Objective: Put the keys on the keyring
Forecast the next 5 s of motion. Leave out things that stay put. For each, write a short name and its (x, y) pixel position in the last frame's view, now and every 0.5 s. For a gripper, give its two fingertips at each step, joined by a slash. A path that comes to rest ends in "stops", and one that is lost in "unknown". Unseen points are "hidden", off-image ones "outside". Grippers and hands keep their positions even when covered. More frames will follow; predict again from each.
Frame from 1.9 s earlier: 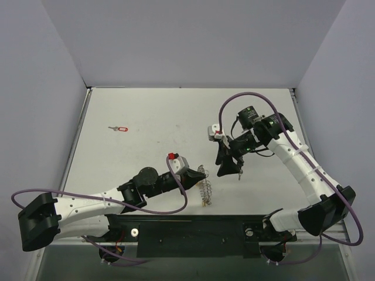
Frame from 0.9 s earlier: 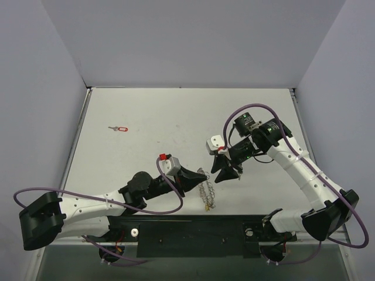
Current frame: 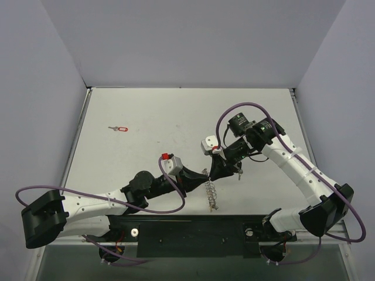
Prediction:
large metal keyring with wire loops: (210, 190) (206, 190) (202, 193) (198, 197) (204, 190) (204, 184) (202, 181) (203, 186) (196, 197) (199, 197) (199, 195)
robot's left gripper: (208, 177)/(208, 177) (206, 181)/(206, 181) (199, 188)/(199, 188) (202, 188)/(202, 188) (206, 177)/(206, 177) (208, 167)/(208, 167) (206, 164)/(206, 164) (206, 171)/(206, 171) (197, 184)/(197, 184) (200, 187)/(200, 187) (199, 186)/(199, 186)
robot's right gripper: (211, 180)/(209, 177) (220, 178)/(216, 164) (237, 171)/(239, 160) (239, 170)/(241, 158) (240, 173)/(241, 161) stops

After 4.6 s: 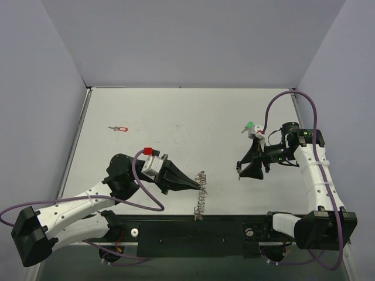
large metal keyring with wire loops: (200, 196) (199, 195) (197, 195) (195, 190) (188, 177) (182, 172) (179, 175) (177, 177) (175, 177) (177, 175) (178, 175)
robot's left gripper: (200, 187)/(200, 187) (200, 186)/(200, 186) (200, 181)/(200, 181) (198, 178)/(198, 178) (187, 161)/(187, 161) (179, 160)/(179, 160) (176, 163)/(176, 163) stops
robot's right gripper: (240, 174)/(241, 162) (240, 174)/(241, 162) (240, 174)/(242, 162) (241, 172)/(243, 161) (250, 161)/(256, 154) (246, 157)/(257, 154) (248, 178)/(248, 166) (245, 175)/(242, 166) (243, 171)/(242, 164) (240, 174)/(239, 168) (240, 172)/(239, 166)

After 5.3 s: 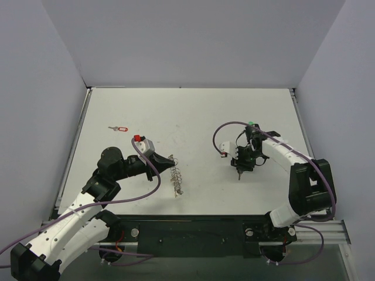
robot's right gripper: (241, 170)/(242, 163) (252, 153)/(258, 148) (238, 163)/(246, 155) (235, 169)/(241, 161) (238, 167)/(243, 163) (238, 169)/(242, 165) (237, 169)/(241, 166) (237, 170)/(240, 167) stops

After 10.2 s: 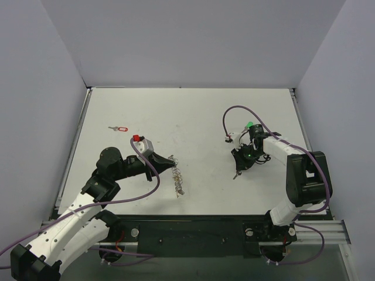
large metal keyring with wire loops: (176, 176) (176, 176) (176, 176) (177, 172) (187, 171) (197, 166) (204, 179) (199, 177) (200, 182) (203, 181) (203, 180)
key with black tag: (238, 170) (238, 170) (238, 169) (250, 147) (242, 162) (229, 171) (220, 173) (216, 172) (214, 172) (212, 172) (210, 172)
robot's left gripper: (174, 163)/(174, 163) (174, 163)/(174, 163) (174, 163)/(174, 163) (174, 160)/(174, 160) (190, 159)/(190, 159) (199, 154)/(199, 154) (202, 165)/(202, 165) (202, 169)/(202, 169) stops
robot's right gripper: (237, 170)/(238, 169) (237, 170)/(238, 169) (238, 168)/(239, 167) (250, 146)/(251, 144) (244, 167)/(244, 165) (229, 171)/(229, 169) (217, 171)/(217, 169) (215, 169)/(215, 167) (213, 170)/(213, 168) (210, 170)/(211, 168) (208, 170)/(209, 168)

